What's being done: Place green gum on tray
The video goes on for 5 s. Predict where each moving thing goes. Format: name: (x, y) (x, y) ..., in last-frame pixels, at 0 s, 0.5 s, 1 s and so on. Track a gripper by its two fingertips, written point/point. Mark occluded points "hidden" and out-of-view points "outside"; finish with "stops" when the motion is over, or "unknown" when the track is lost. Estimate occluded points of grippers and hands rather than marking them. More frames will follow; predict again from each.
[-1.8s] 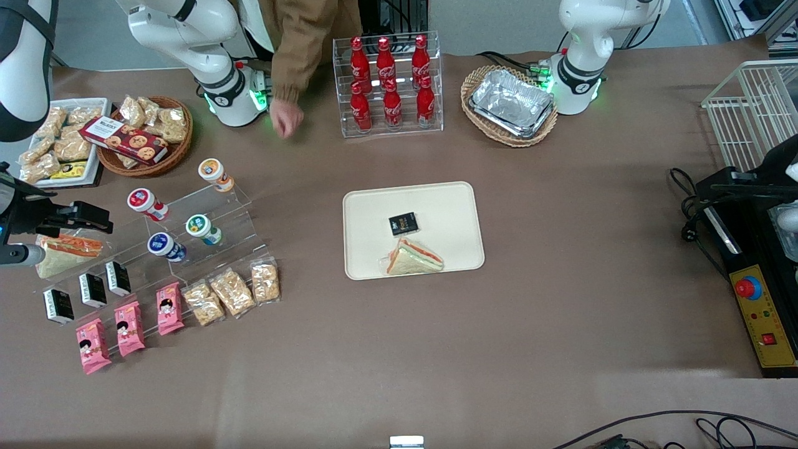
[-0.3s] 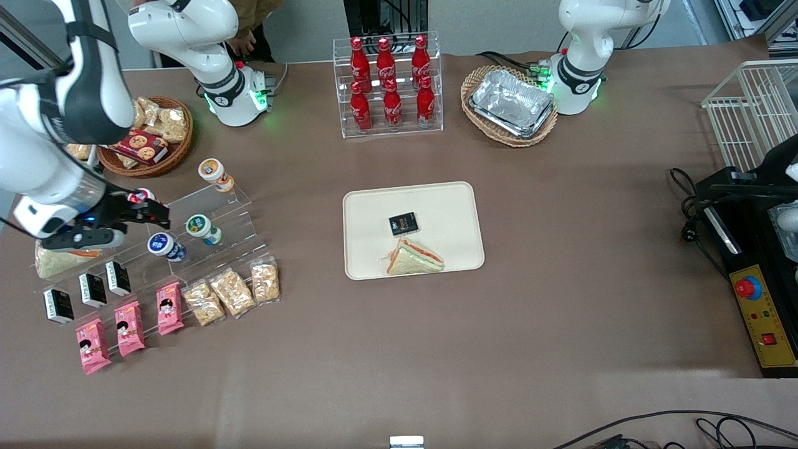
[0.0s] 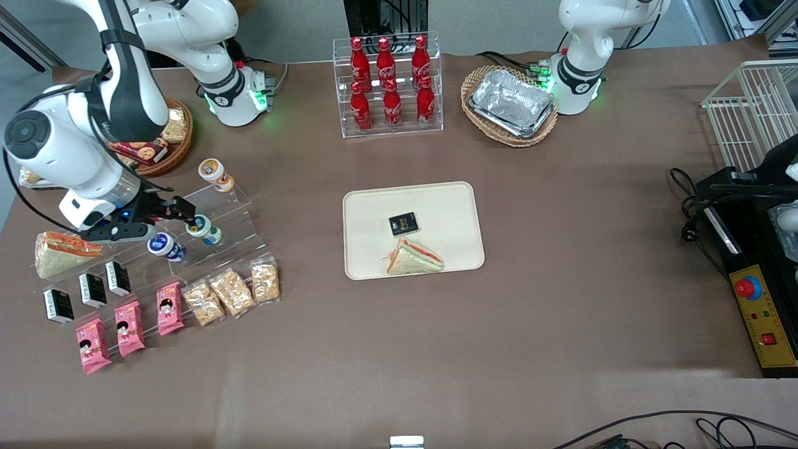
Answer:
gripper: (155, 226)/(192, 223) (171, 224)/(206, 222) (179, 224)/(213, 222) (184, 222)/(217, 221) (186, 222)/(218, 221) (191, 225)/(213, 224) (190, 226)/(212, 225) (182, 227)/(204, 227) (154, 219)/(191, 218) (109, 191)/(153, 188) (123, 207)/(165, 205)

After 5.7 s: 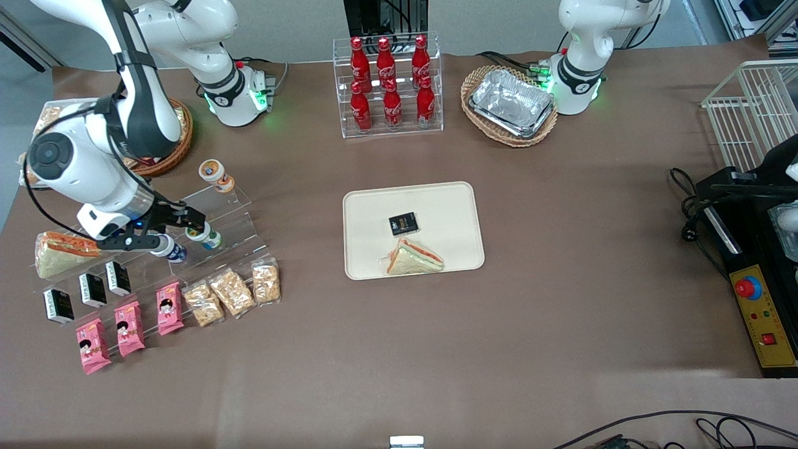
green gum bottle: (202, 233) (202, 233) (202, 233) (202, 233) (199, 228) (190, 213) (181, 197) (245, 184) (314, 196) (352, 201) (367, 208)
gripper: (166, 231)/(201, 229) (176, 230)/(210, 229) (183, 230)/(215, 230) (191, 231)/(212, 231) (190, 232)/(211, 233) (163, 222)/(187, 223) (157, 190)/(183, 190) (230, 169)/(255, 173) (310, 184)/(331, 192) (344, 191)/(362, 199) (362, 201)/(378, 209)

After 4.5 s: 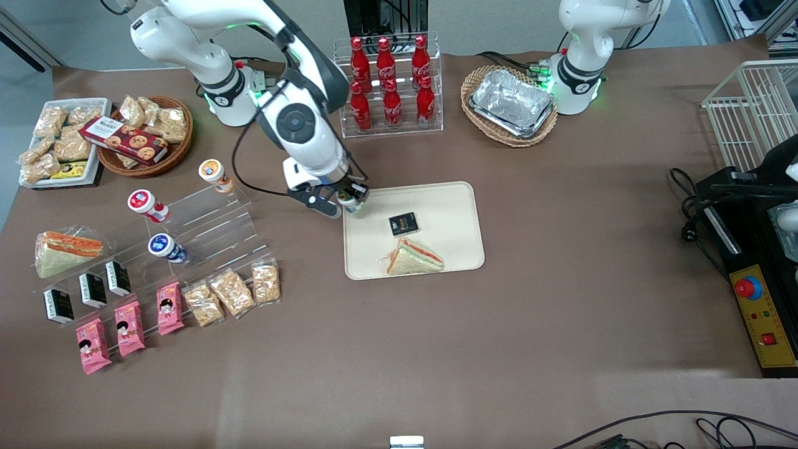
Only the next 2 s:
green gum bottle: (352, 201) (367, 208) stops
gripper: (343, 191)/(361, 199) (361, 201)/(378, 209) (359, 200)/(382, 211) (356, 200)/(383, 212) (324, 179)/(359, 190)

